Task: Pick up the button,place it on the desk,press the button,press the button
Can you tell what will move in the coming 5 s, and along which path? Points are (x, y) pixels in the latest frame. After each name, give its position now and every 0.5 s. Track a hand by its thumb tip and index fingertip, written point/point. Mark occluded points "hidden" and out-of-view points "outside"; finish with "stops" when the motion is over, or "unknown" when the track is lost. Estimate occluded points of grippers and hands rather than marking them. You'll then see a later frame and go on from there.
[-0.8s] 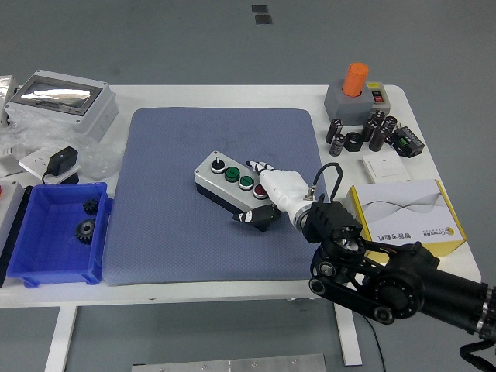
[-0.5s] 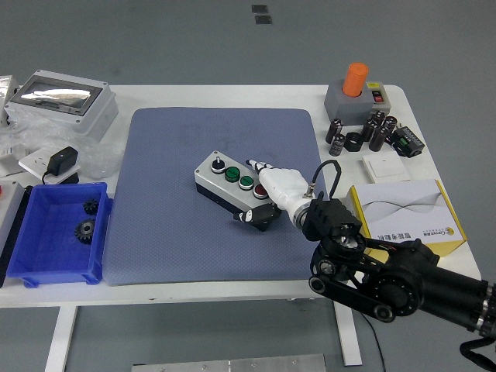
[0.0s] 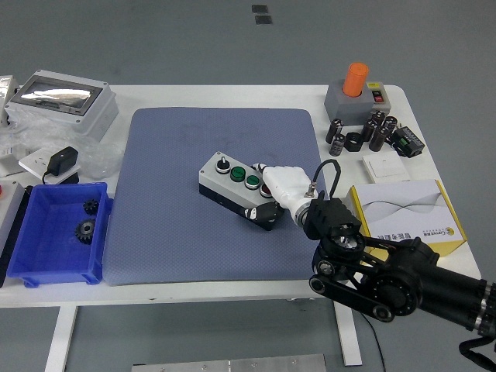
grey push-button control box: (240, 190) (235, 185) (224, 182) (203, 195) (202, 208) (207, 211) (210, 213) (212, 212) (216, 212) stops
white five-fingered robot hand: (243, 212)/(251, 167) (237, 208)/(246, 162) (228, 207)/(233, 159) (213, 221)/(205, 169) (214, 231)/(202, 182) (219, 233)/(206, 185) (221, 234)/(209, 187) (224, 232)/(212, 186) (228, 232)/(215, 185) (231, 229)/(216, 180) (236, 226)/(223, 166)

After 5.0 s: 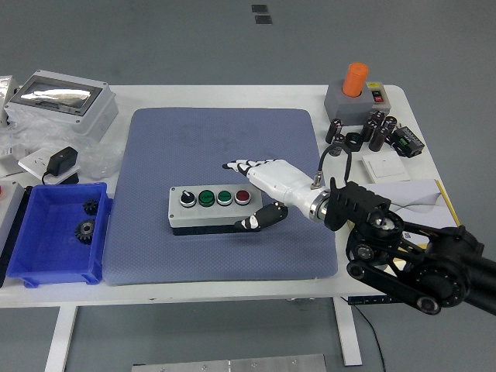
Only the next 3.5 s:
white five-fingered robot hand: (236, 226)/(223, 166) (245, 194)/(235, 125) (222, 195)/(222, 157) (226, 202)/(223, 187) (231, 205)/(226, 192) (240, 178)/(232, 164) (263, 134)/(262, 117) (283, 135)/(294, 111)

